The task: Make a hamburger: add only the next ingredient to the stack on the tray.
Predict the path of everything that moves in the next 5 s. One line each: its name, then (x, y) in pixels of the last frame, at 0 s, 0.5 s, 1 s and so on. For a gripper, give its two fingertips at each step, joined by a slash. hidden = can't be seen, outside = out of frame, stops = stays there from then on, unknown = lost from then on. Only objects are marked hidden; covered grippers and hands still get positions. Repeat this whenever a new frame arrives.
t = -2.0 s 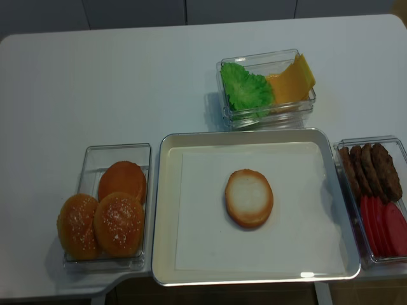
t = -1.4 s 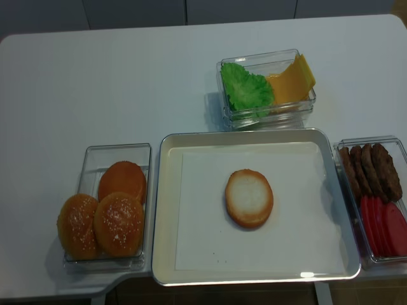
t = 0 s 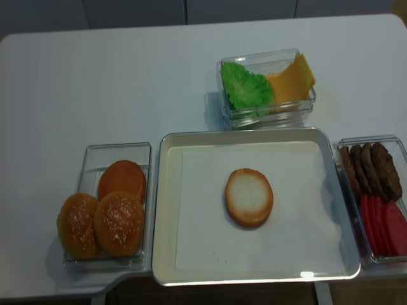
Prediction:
green lettuce leaf: (245, 88) (245, 88) (245, 88) (245, 88) (245, 88) (245, 88) (245, 88) (243, 87) (246, 76) (267, 102) (282, 164)
black robot gripper: outside (359, 80)/(365, 76) (257, 46)/(264, 42) (226, 69)/(235, 62) (221, 74)/(229, 68) (222, 74)/(228, 69) (224, 75)/(228, 71) (229, 64)/(233, 62) (242, 44)/(247, 43) (264, 65)/(269, 64) (277, 130)/(282, 129)

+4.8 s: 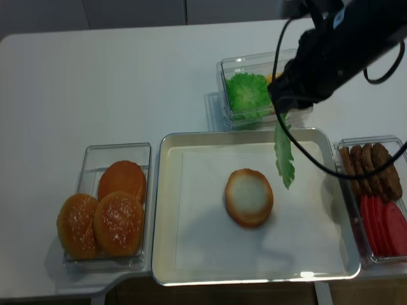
green lettuce leaf: (284, 149) (280, 186) (273, 194) (267, 195) (262, 195) stops
black robot gripper: (279, 112)/(284, 111) (274, 156)/(279, 155) (264, 163)/(268, 161) (256, 160)/(263, 158) (251, 161)/(260, 158) (272, 167)/(282, 162) (322, 168)/(331, 162) (357, 166)/(365, 161) (385, 165)/(394, 160) outside outside

